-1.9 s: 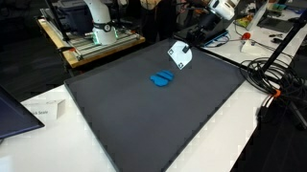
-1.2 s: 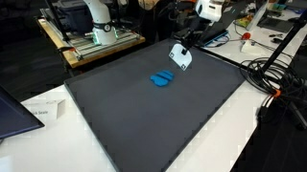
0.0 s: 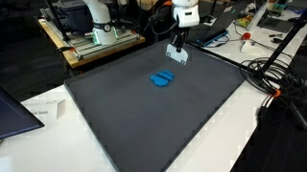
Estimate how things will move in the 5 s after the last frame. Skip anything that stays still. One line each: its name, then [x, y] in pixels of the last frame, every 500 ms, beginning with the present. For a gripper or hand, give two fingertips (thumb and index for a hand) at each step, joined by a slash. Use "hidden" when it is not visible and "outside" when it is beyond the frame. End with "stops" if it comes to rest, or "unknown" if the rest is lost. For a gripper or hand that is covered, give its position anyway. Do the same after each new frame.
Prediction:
white scraper: [177, 54] [175, 56] [173, 58] [174, 58] [175, 58] [176, 58] [176, 56] [173, 55] [173, 54] [169, 57] [161, 64]
gripper: [178, 52]/[179, 52] [176, 54]/[177, 53] [174, 55]/[174, 55] [172, 56]/[172, 56] [172, 57]/[173, 56] [175, 55]/[175, 55] [176, 52]/[176, 52] [173, 51]/[173, 51] [172, 50]/[172, 50] [172, 50]/[172, 50] [160, 61]/[160, 61]

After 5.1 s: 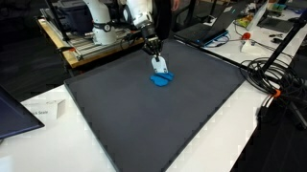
white scraper: [160, 65] [159, 66] [162, 65] [160, 64] [159, 56] [160, 46] [161, 49] [162, 53] [163, 56] stops
human hand: [173, 7]/[174, 11] [173, 7]/[174, 11] [173, 7]/[174, 11] [173, 7]/[174, 11] [174, 8]/[174, 11] [176, 8]/[177, 12] [178, 8]/[179, 12] [180, 9]/[181, 13] [183, 10]/[184, 14] [186, 10]/[187, 14] outside
gripper: [160, 61]/[160, 61] [159, 62]/[159, 62] [161, 61]/[162, 61] [160, 60]/[160, 60] [158, 52]/[159, 52] [162, 41]/[162, 41] [162, 42]/[162, 41] [160, 44]/[161, 44] [163, 50]/[164, 50] [166, 51]/[166, 51] [166, 52]/[166, 52]

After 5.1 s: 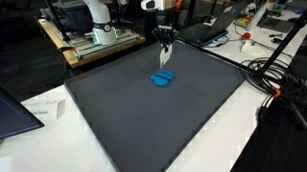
white scraper: [166, 55] [165, 62] [165, 68] [166, 69] [167, 70] [168, 71] [167, 72] [163, 75] [158, 77] [155, 79] [153, 79]
blue dough piece: [159, 81] [159, 81] [159, 81] [159, 81] [159, 81] [159, 81] [159, 81] [155, 84] [150, 86] [147, 88] [144, 89]
gripper: [166, 52]/[166, 52] [165, 58]/[165, 59] [165, 65]/[165, 65] [168, 67]/[169, 67] [169, 68]/[169, 69] [168, 69]/[168, 69] [167, 70]/[167, 70] [163, 73]/[163, 73] [157, 76]/[158, 76] [154, 78]/[154, 78] [152, 77]/[153, 77]

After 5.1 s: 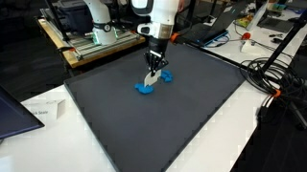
white scraper: [153, 78] [154, 71] [155, 66] [165, 61] [174, 56] [181, 53] [186, 55] [186, 58] [183, 62] [181, 66] [180, 61]
gripper: [152, 76]/[153, 76] [154, 67]/[154, 68] [156, 62]/[156, 62] [166, 57]/[167, 57] [176, 51]/[176, 51] [182, 48]/[183, 49] [187, 50]/[188, 50] [187, 55]/[188, 55] [185, 60]/[186, 60] [180, 63]/[181, 63] [180, 59]/[181, 58]

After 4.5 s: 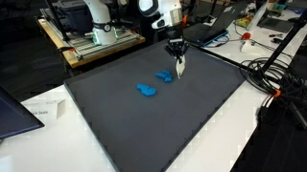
white scraper: [180, 66] [180, 60] [175, 56] [167, 54] [161, 59] [158, 63] [156, 64] [150, 65] [144, 72] [141, 82] [145, 85]
gripper: [180, 63]/[181, 63] [180, 58]/[181, 58] [178, 50]/[178, 50] [170, 48]/[170, 49] [164, 56]/[164, 57] [161, 60]/[161, 60] [160, 62]/[160, 62] [154, 61]/[154, 62] [149, 69]/[149, 70] [145, 79]/[145, 80] [150, 82]/[150, 83]

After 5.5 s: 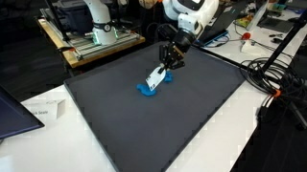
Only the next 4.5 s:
white scraper: [156, 78] [161, 69] [163, 63] [164, 59] [165, 56] [168, 53] [169, 49] [171, 47] [173, 45] [177, 45]
gripper: [161, 74]/[161, 74] [166, 65]/[166, 65] [168, 57]/[168, 58] [167, 55]/[167, 55] [169, 52]/[170, 52] [170, 49]/[171, 49] [171, 46]/[171, 46] [172, 43]/[173, 43] [174, 42]/[175, 42] [178, 41]/[179, 41]

